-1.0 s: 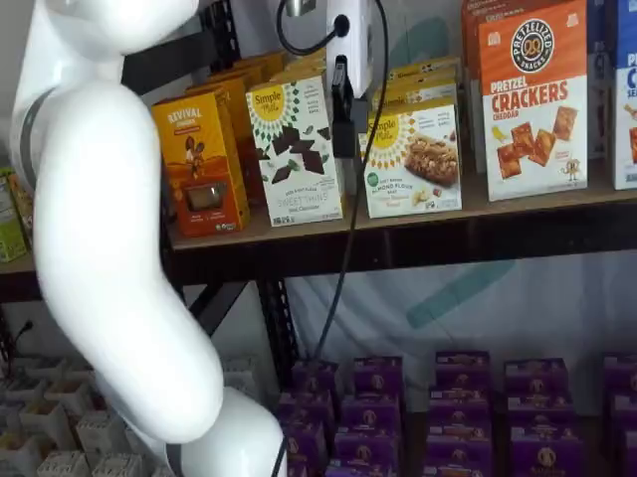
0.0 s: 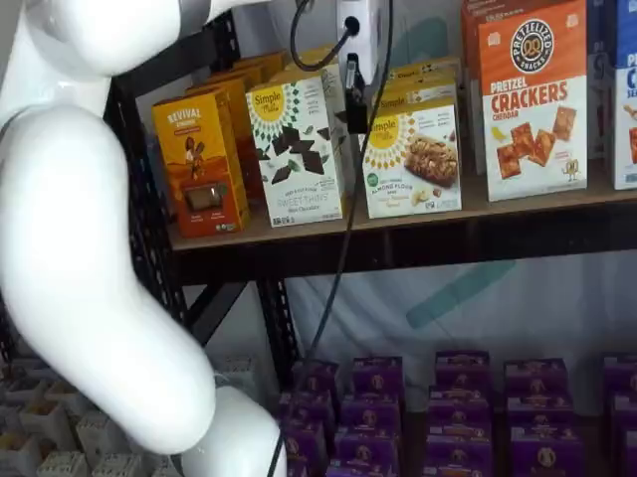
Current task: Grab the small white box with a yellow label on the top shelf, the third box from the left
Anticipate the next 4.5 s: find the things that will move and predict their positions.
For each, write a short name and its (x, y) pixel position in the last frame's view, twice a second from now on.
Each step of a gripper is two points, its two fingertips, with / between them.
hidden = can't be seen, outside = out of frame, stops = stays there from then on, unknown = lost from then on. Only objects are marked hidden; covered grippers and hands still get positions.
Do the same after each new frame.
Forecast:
white and yellow almond flour bar box: (410, 160) (410, 160) (410, 160) (410, 160) (410, 160) (410, 160) (410, 159) (410, 158) (408, 159) (398, 169)
gripper: (360, 131)/(370, 87) (382, 142)/(389, 102) (387, 150)/(394, 120) (386, 157)/(393, 131) (388, 154)/(393, 134) (388, 151)/(392, 133) (389, 148)/(392, 133) (388, 147)/(392, 133) (386, 146)/(389, 134) (374, 155)/(377, 144)

